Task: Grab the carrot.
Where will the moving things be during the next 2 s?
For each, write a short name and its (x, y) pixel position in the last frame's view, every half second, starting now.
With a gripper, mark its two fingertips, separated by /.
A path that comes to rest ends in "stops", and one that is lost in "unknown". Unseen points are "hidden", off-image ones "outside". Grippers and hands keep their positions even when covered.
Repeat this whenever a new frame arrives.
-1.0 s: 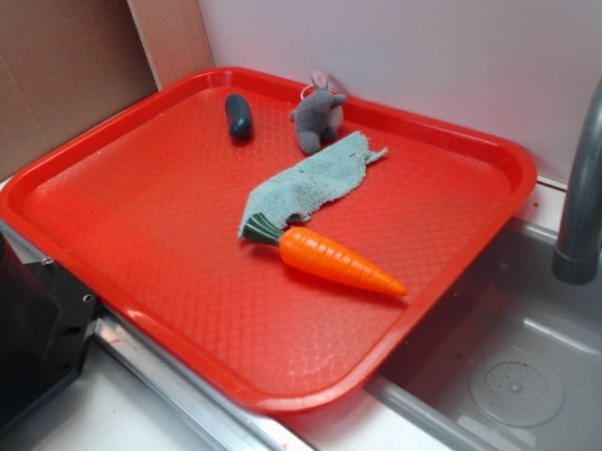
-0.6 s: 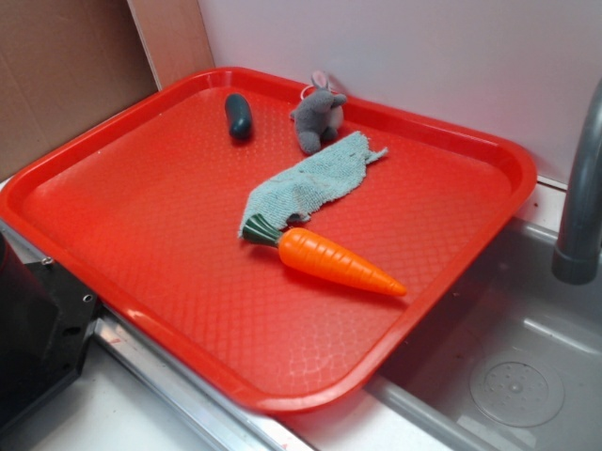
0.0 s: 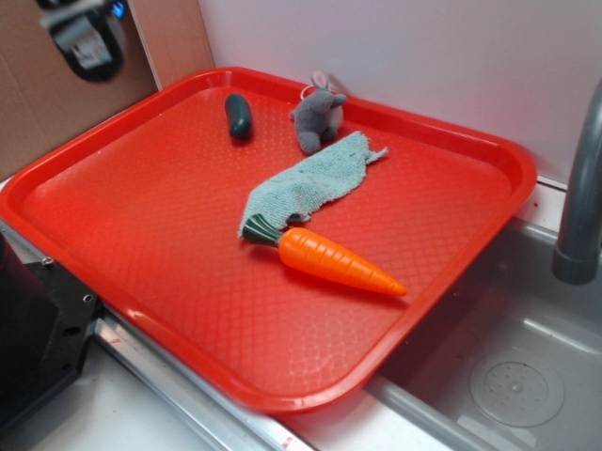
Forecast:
orange toy carrot: (325, 259) (325, 259) (325, 259) (325, 261) (291, 201)
robot's right gripper: (119, 22)/(122, 59) (278, 112)/(248, 160) (328, 221)/(288, 276) (336, 254)/(314, 298) (286, 214)/(278, 253)

